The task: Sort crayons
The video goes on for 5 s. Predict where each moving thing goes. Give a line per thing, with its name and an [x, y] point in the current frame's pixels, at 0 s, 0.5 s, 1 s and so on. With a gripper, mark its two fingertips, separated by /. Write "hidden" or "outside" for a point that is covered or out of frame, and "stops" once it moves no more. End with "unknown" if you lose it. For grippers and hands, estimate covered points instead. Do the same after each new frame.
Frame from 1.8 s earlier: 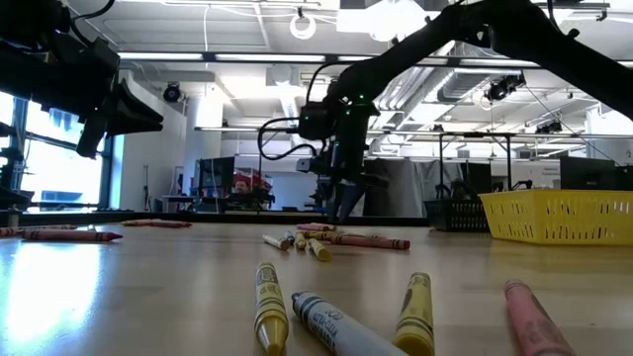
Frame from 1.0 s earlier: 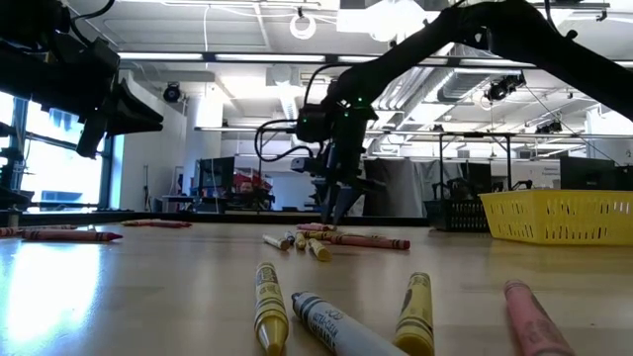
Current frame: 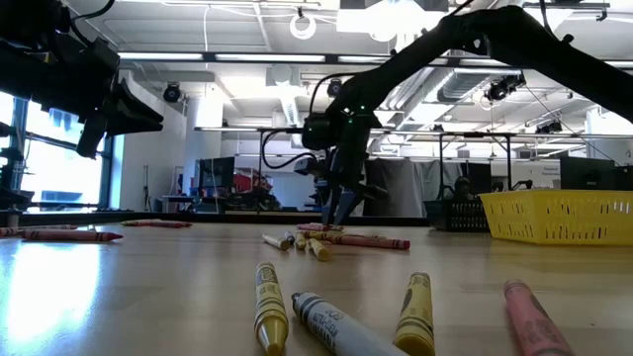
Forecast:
olive yellow crayon: [325, 227] [326, 228] [327, 229] [325, 229] [323, 229] [348, 192] [423, 188] hidden hidden hidden hidden
magenta crayon: [313, 227] [313, 227] [313, 227] [306, 227] [299, 227] [292, 227] stops
robot's right gripper: [330, 227]/[337, 230] [341, 228]/[349, 231] [335, 228]/[343, 231] [336, 229]/[337, 229] [332, 226]/[333, 227] [364, 188]/[365, 188] [438, 169]/[439, 169] [471, 195]/[476, 195] [432, 168]/[440, 170] [339, 78]/[344, 85] [327, 63]/[331, 71]

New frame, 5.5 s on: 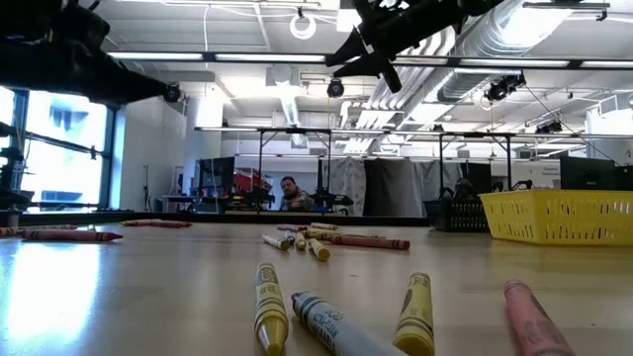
reddish brown crayon: [171, 224] [171, 224] [171, 224] [171, 224] [171, 224] [171, 224] [171, 224] [174, 224] [186, 223] [196, 216] [245, 169]
robot's left gripper: [171, 91]/[168, 89] [170, 43]/[169, 35] [174, 93]/[176, 87] [199, 137]/[203, 134] [186, 178]/[187, 178] [189, 208]/[188, 208] [184, 209]/[182, 210] [175, 215]/[172, 216] [170, 231]/[168, 232] [175, 227]/[175, 227] [242, 176]/[242, 176]
robot's right gripper: [329, 66]/[333, 74] [329, 66]/[333, 74] [329, 67]/[334, 75] [359, 111]/[366, 117] [393, 136]/[398, 140] [395, 137]/[399, 140] [395, 138]/[400, 141] [395, 137]/[399, 141] [395, 137]/[400, 141] [394, 137]/[400, 141] [397, 93]/[402, 98]

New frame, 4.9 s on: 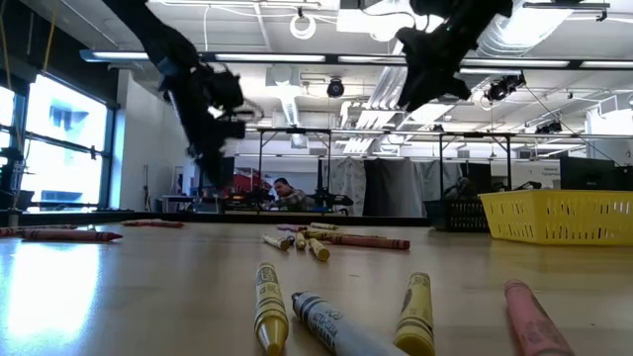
reddish brown crayon: [229, 188] [305, 96] [329, 55] [339, 27] [343, 16] [346, 14] [362, 26] [387, 45] [499, 108] [559, 165] hidden
pink crayon: [535, 321] [535, 321] [535, 321] [535, 321] [535, 321] [527, 321] [524, 321] stops
robot's left gripper: [222, 190]/[222, 190] [313, 93]/[313, 93] [332, 49]/[332, 49] [342, 30]/[342, 30] [345, 23]/[345, 23] [350, 20]/[350, 20] [348, 22]/[348, 22] [341, 38]/[346, 31] [326, 67]/[332, 60] [323, 71]/[329, 65] [245, 127]/[250, 126]
robot's right gripper: [401, 106]/[407, 111] [367, 47]/[372, 55] [356, 24]/[362, 40] [352, 11]/[358, 28] [343, 8]/[349, 26] [336, 5]/[341, 23] [338, 14]/[339, 16] [361, 40]/[361, 41] [501, 127]/[502, 128] [549, 183]/[551, 185] [547, 185]/[551, 189]

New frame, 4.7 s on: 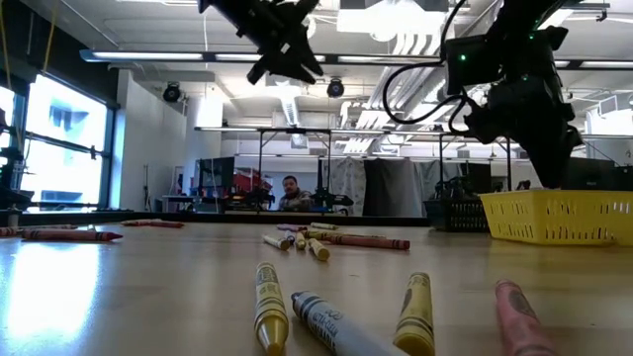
grayish crayon: [164, 223] [164, 223] [164, 223] [164, 223] [164, 223] [164, 223] [170, 223] [176, 223] [203, 213] [274, 168] [356, 99]
robot's left gripper: [315, 82]/[321, 76] [197, 140]/[201, 141] [173, 191]/[172, 191] [169, 212]/[162, 210] [177, 215]/[171, 214] [182, 216]/[176, 215] [177, 224]/[171, 223] [177, 229]/[174, 229] [190, 223]/[190, 223] [278, 173]/[278, 173] [366, 84]/[366, 84]
robot's right gripper: [551, 185]/[555, 188] [543, 185]/[547, 189] [540, 185]/[543, 190] [539, 185]/[543, 189] [538, 186]/[542, 190] [537, 186]/[541, 190] [536, 187]/[541, 190] [535, 187]/[540, 190] [534, 179]/[540, 183] [475, 148]/[483, 153] [386, 70]/[391, 80]

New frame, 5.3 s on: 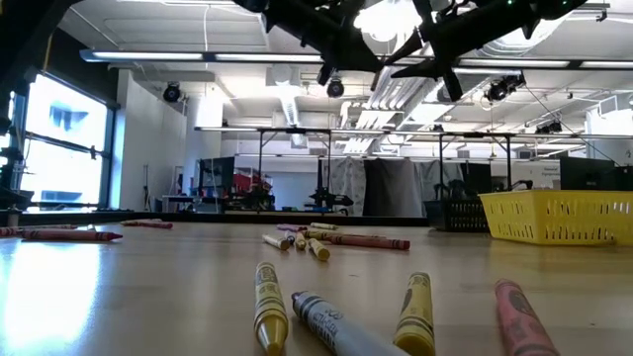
grayish crayon: [379, 72] [385, 64] [391, 55] [414, 70] [442, 92] [556, 75] hidden hidden hidden hidden hidden
robot's left gripper: [379, 69]/[379, 69] [387, 57]/[387, 57] [392, 50]/[392, 50] [390, 52]/[391, 52] [382, 68]/[386, 62] [329, 98]/[331, 95] [314, 94]/[315, 91] [309, 96]/[311, 94] [284, 106]/[285, 103] [185, 151]/[186, 150] [166, 171]/[162, 170]
robot's right gripper: [385, 66]/[390, 76] [385, 66]/[389, 76] [383, 60]/[386, 67] [383, 60]/[383, 61] [420, 89]/[421, 90] [588, 76]/[589, 77] outside outside outside outside outside

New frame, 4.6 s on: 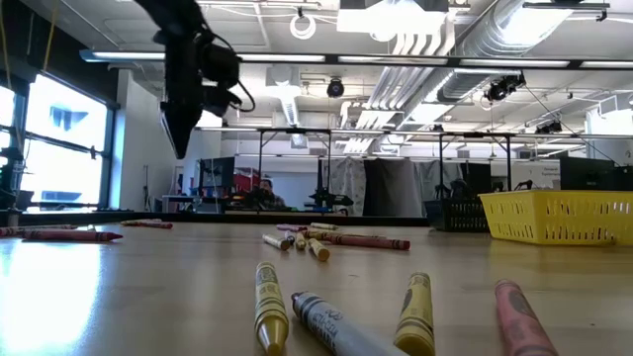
red crayon: [154, 224] [154, 224] [154, 224] [155, 224] [155, 224] [157, 224] [201, 185] [273, 119] [344, 52] [352, 37] [359, 22]
robot's left gripper: [182, 157]/[183, 156] [169, 177]/[165, 176] [159, 195]/[154, 195] [160, 206]/[156, 206] [166, 225]/[157, 227] [166, 229]/[160, 230] [170, 227]/[170, 227] [308, 121]/[309, 121] [347, 47]/[347, 47] [355, 26]/[355, 26] [361, 19]/[361, 19]
robot's right gripper: outside outside [549, 126]/[549, 129] [507, 138]/[507, 142] [494, 143]/[495, 147] [478, 141]/[479, 144] [471, 144]/[472, 147] [422, 120]/[426, 124] [382, 56]/[388, 67] [374, 19]/[378, 36] [353, 24]/[360, 38]

